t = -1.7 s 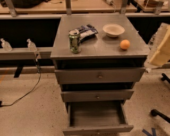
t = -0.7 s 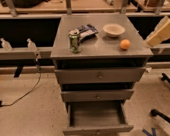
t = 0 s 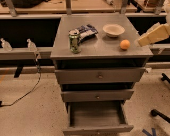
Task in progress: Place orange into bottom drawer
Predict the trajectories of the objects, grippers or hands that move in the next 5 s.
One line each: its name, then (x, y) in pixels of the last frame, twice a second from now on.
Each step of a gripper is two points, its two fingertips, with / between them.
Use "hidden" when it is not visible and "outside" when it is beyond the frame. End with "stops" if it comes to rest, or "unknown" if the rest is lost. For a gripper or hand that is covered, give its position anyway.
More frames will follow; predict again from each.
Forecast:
robot gripper: (136, 44)/(165, 7) (128, 41)/(157, 8) (121, 38)/(149, 10) (113, 35)/(140, 13) (107, 39)/(133, 23) (108, 43)/(133, 30) (113, 45)/(132, 36) (119, 45)/(129, 40) (121, 46)/(127, 41) stops

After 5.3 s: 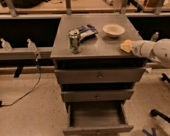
orange: (128, 45) (128, 45) (128, 45) (127, 40) (125, 30) (124, 32) (122, 41) (124, 58) (125, 74) (126, 82) (127, 90)
robot gripper: (121, 46)/(127, 41) (121, 46)/(127, 41) (121, 46)/(127, 41) (120, 42)/(126, 37) (118, 33)/(124, 27) (117, 35)/(123, 28) (116, 45)/(122, 38) (118, 61)/(122, 54) (120, 78)/(122, 70) (121, 86)/(124, 77) (123, 93)/(125, 85)

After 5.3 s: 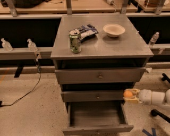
orange: (128, 95) (128, 99) (127, 99) (122, 104) (116, 109) (112, 112) (110, 112) (107, 111) (109, 113) (113, 117) (117, 122)
robot gripper: (124, 99)/(126, 91) (125, 103)/(126, 94) (124, 103)/(125, 94) (119, 108)/(120, 99) (113, 112)/(114, 104) (109, 116)/(110, 108) (107, 115)/(108, 107) (104, 114)/(106, 107) (103, 116)/(105, 105) (102, 119)/(105, 103) (101, 122)/(105, 101)

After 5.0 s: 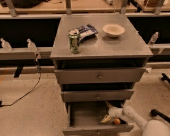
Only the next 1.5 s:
robot gripper: (101, 122)/(105, 101) (103, 124)/(107, 102) (107, 126)/(111, 103) (109, 128)/(115, 105)

